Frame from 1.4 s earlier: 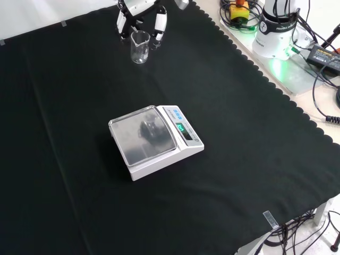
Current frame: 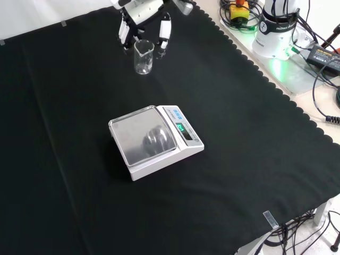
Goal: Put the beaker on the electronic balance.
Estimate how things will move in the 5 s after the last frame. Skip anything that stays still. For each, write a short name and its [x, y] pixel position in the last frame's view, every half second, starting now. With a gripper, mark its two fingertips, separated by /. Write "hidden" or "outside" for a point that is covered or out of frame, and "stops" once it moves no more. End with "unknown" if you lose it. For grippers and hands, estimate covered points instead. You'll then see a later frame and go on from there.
clear glass beaker: [143, 57] [143, 78] [143, 98] [147, 114] [147, 124] [140, 127] [135, 127] [135, 125] [136, 124] [138, 125] [139, 125]
robot gripper: [127, 53]/[160, 56] [126, 74]/[159, 77] [126, 96]/[159, 96] [132, 112]/[162, 110] [132, 124]/[160, 121] [125, 127]/[152, 125] [122, 126]/[148, 126] [121, 123]/[147, 123] [122, 123]/[148, 123] [123, 123]/[150, 125] [124, 123]/[151, 126]

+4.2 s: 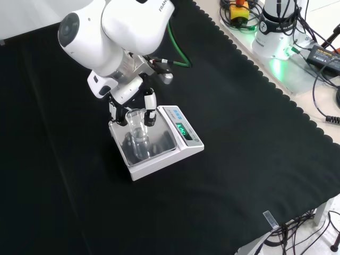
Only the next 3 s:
robot gripper: [123, 124]/[149, 124] [124, 123]/[150, 125] [124, 123]/[152, 126] [124, 122]/[153, 127] [120, 118]/[155, 124] [118, 101]/[158, 108] [120, 86]/[161, 94]

